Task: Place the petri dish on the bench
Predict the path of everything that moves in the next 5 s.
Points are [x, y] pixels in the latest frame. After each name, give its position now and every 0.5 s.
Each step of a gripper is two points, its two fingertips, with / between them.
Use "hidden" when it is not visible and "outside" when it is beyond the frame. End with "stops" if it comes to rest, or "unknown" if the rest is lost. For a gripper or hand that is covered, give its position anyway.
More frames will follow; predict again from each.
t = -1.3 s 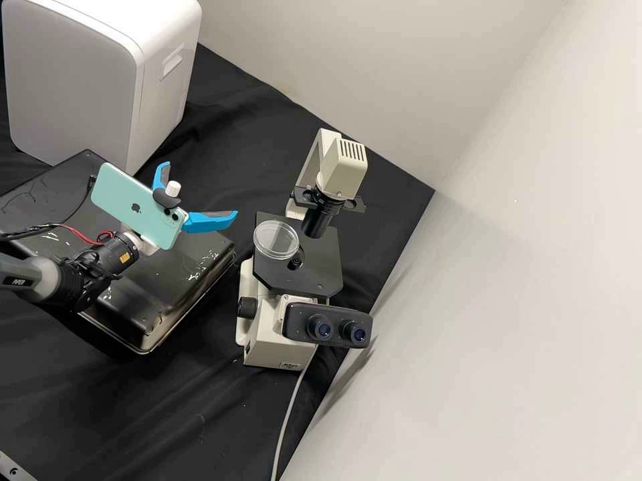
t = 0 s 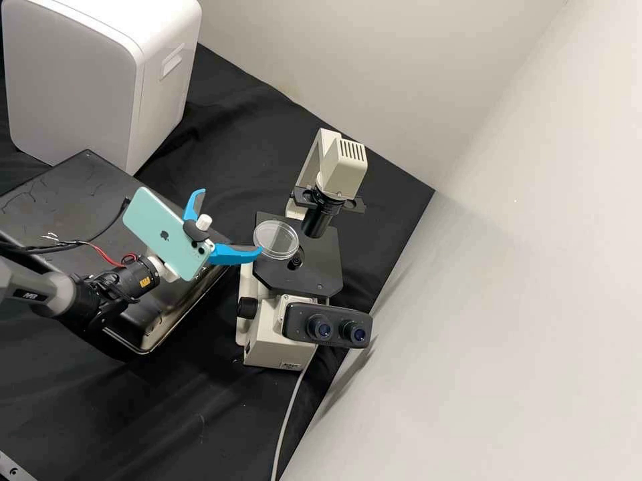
clear petri dish base: [276, 242] [276, 242] [276, 242] [276, 242] [276, 242] [276, 241] [277, 241] [278, 240] [278, 239] [273, 240] [252, 238]
clear petri dish lid: [276, 238] [276, 238] [276, 238] [276, 238] [276, 238] [276, 238] [277, 238] [278, 238] [278, 238] [273, 238] [251, 236]
blue two-finger gripper: [205, 189]/[262, 251] [224, 201]/[279, 261] [239, 203]/[294, 263] [251, 203]/[305, 260] [258, 203]/[313, 258] [263, 204]/[315, 256] [267, 205]/[314, 254] [270, 206]/[313, 251] [273, 206]/[312, 249] [269, 207]/[307, 251] [246, 205]/[285, 248]

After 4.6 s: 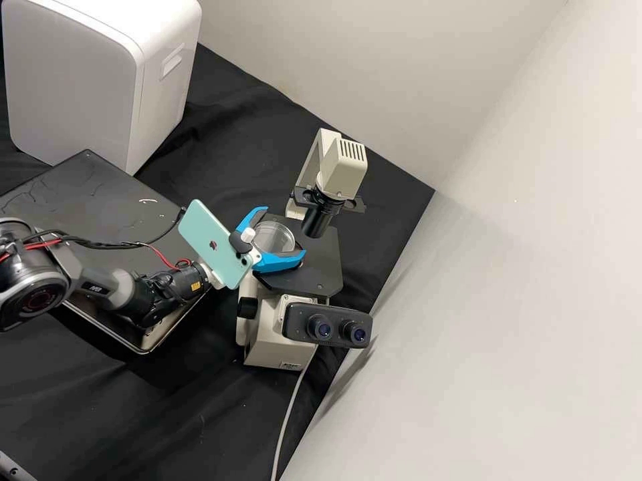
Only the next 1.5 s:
clear petri dish base: [272, 240] [245, 237] [227, 248] [220, 279]
clear petri dish lid: [272, 238] [244, 235] [227, 246] [193, 243]
blue two-finger gripper: [268, 207]/[305, 252] [238, 204]/[278, 247] [216, 179]/[250, 209] [214, 177]/[237, 197]

